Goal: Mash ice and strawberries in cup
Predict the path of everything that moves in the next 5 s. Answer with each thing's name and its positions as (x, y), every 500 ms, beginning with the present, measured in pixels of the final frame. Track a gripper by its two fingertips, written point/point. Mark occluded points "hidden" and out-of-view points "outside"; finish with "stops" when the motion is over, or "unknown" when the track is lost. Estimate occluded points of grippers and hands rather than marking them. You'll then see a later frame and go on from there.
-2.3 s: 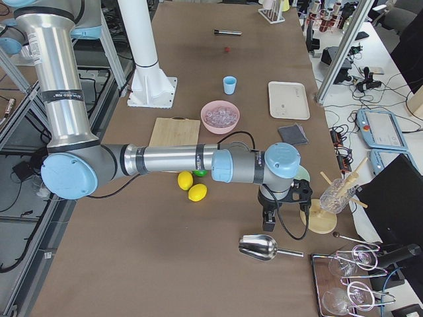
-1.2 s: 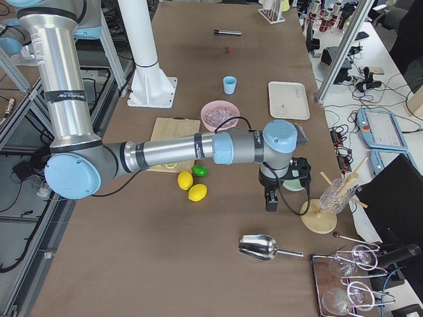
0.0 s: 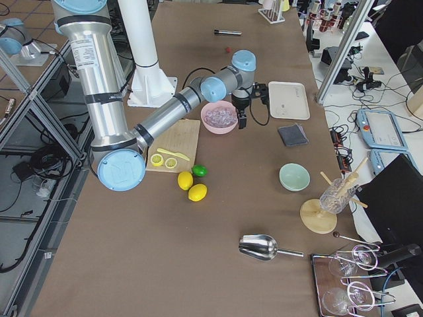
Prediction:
clear ice cube: (209, 117) (209, 117) (209, 117) (209, 117) (209, 117) (209, 117) (209, 117) (209, 117) (209, 117) (209, 117) (215, 107)
robot's right gripper: (235, 111)/(239, 126) (227, 101)/(227, 115) (220, 98)/(215, 110) (217, 101)/(211, 111) (214, 104)/(208, 112) (212, 105)/(207, 113) (212, 108)/(207, 115) (212, 109)/(207, 116) (212, 111)/(207, 118) (211, 113)/(208, 117) (212, 113)/(210, 115)

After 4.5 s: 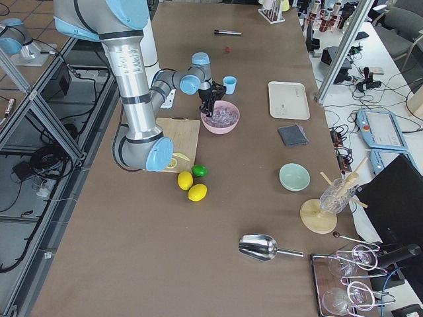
clear ice cube: (209, 117) (216, 106) (222, 96) (229, 85) (236, 76) (235, 76) (232, 77) hidden hidden hidden hidden
robot's right gripper: (211, 113)/(208, 117) (213, 113)/(211, 115) (221, 102)/(220, 105) (231, 82)/(229, 85) (237, 73)/(235, 76) (235, 73)/(233, 75) (232, 74)/(231, 77) (232, 75)/(230, 79) (233, 76)/(229, 83) (230, 93)/(228, 100) (226, 102)/(225, 110)

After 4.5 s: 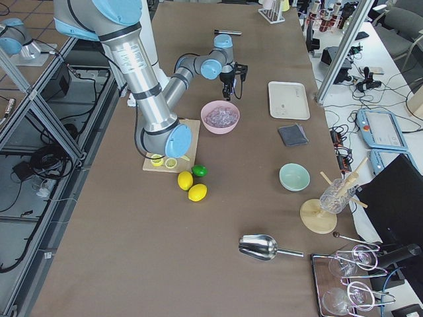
robot's right gripper: (230, 94)/(228, 101) (225, 103)/(225, 110) (224, 107)/(224, 113) (225, 108)/(225, 114) (224, 109)/(224, 115) (224, 109)/(224, 115) (224, 110)/(224, 114) (225, 106)/(225, 110) (223, 106)/(223, 111) (225, 106)/(227, 111) (224, 105)/(231, 110)

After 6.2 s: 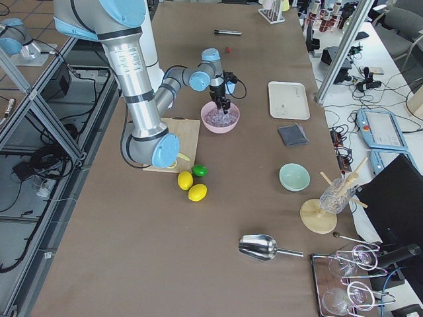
clear ice cube: (223, 114) (223, 114) (223, 112) (223, 111) (223, 108) (224, 94) (225, 80) (225, 76) (226, 77) hidden hidden
robot's right gripper: (220, 109)/(226, 113) (219, 111)/(224, 114) (219, 111)/(223, 114) (220, 112)/(223, 113) (223, 105)/(225, 107) (225, 90)/(226, 93) (224, 77)/(225, 79) (224, 74)/(225, 77) (226, 74)/(227, 77) stops

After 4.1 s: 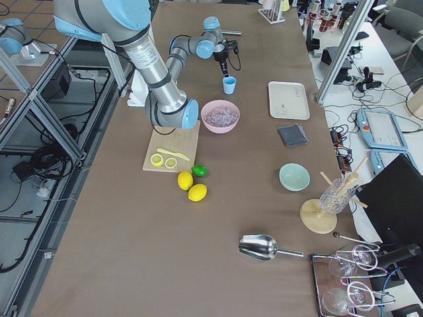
robot's right gripper: (227, 74)/(227, 77) (227, 74)/(228, 77) (227, 75)/(229, 81) (229, 90)/(230, 98) (233, 100)/(231, 109) (235, 106)/(232, 114) (235, 111)/(233, 120) (234, 116)/(233, 122) (234, 116)/(233, 120) stops

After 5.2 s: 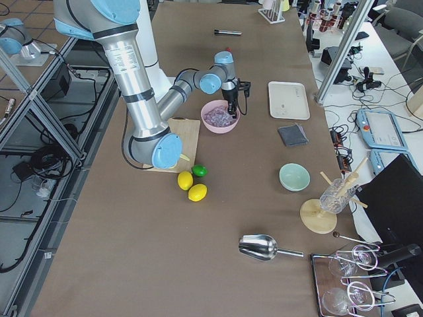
clear ice cube: (214, 122) (214, 122) (214, 122) (214, 122) (214, 122) (214, 122) (214, 120) (214, 119) (218, 105) (227, 81) hidden
robot's right gripper: (235, 117)/(234, 118) (236, 113)/(235, 115) (226, 107)/(226, 114) (216, 108)/(216, 115) (215, 114)/(216, 119) (214, 117)/(214, 122) (214, 118)/(214, 120) (214, 115)/(214, 118) (220, 98)/(220, 101) (227, 78)/(227, 81) (229, 70)/(228, 73)

